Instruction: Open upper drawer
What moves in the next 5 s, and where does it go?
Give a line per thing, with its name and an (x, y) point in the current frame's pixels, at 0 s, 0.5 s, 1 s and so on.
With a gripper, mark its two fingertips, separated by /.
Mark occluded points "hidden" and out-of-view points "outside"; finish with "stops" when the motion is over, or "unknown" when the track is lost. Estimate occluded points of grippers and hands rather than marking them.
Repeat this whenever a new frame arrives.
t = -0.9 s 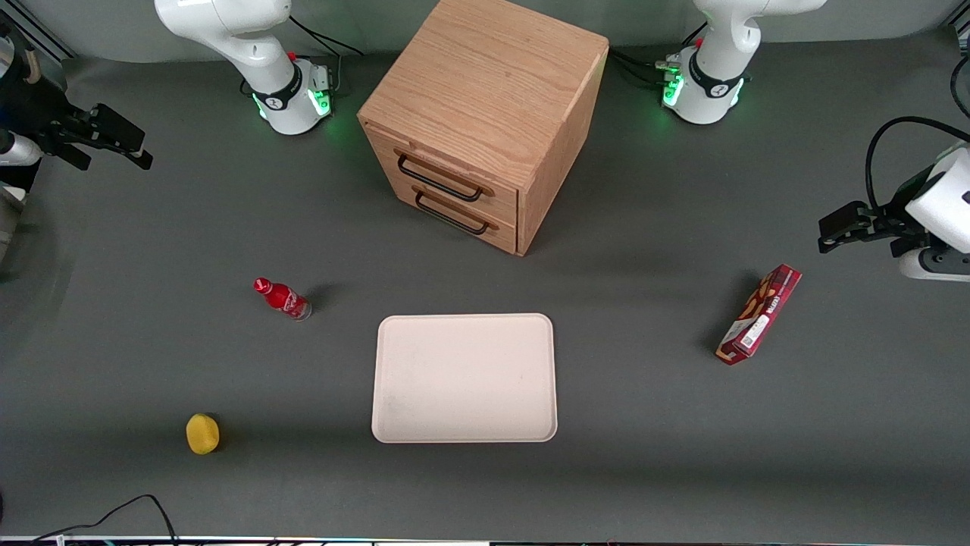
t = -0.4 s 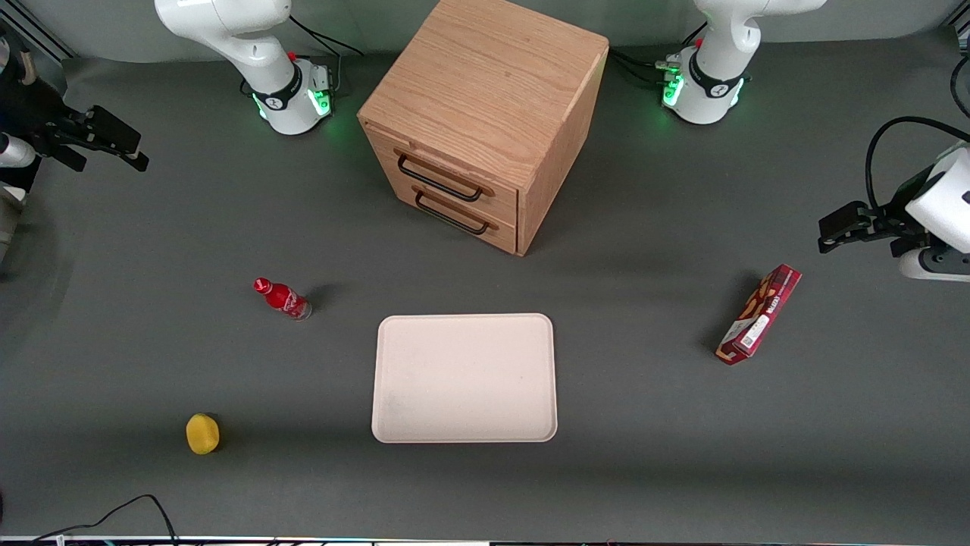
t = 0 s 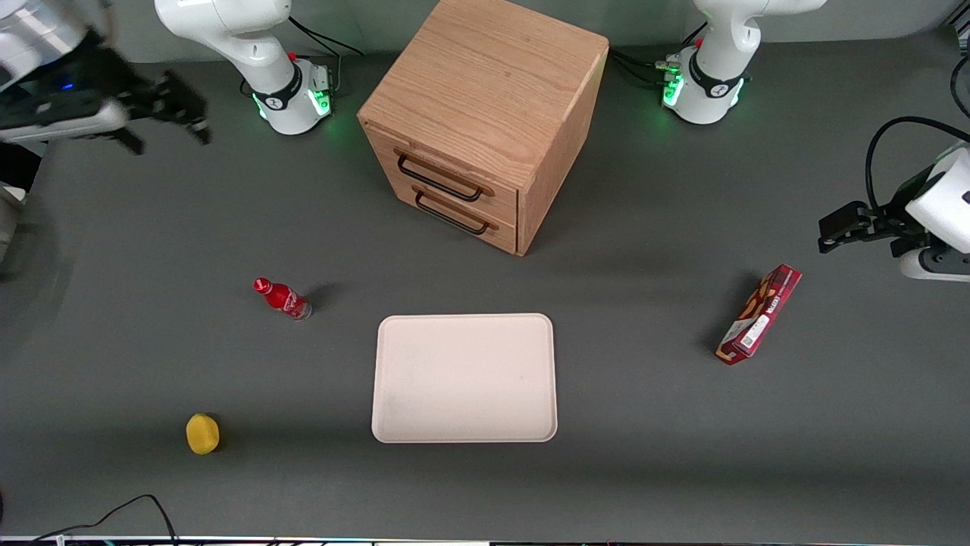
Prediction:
wooden upper drawer with black handle: (470, 124) (470, 124) (470, 124) (470, 124) (470, 124) (470, 124) (453, 154) (437, 181) (422, 205) (406, 229) (406, 229)
gripper: (147, 149)/(208, 139) (289, 138)/(340, 105) (365, 193)/(393, 147) (396, 214)/(421, 172) (410, 215)/(435, 175) (414, 220)/(438, 182) (395, 251)/(421, 214) (365, 283)/(391, 246) (343, 313)/(369, 276) (325, 332)/(351, 295) (301, 316)/(329, 274)

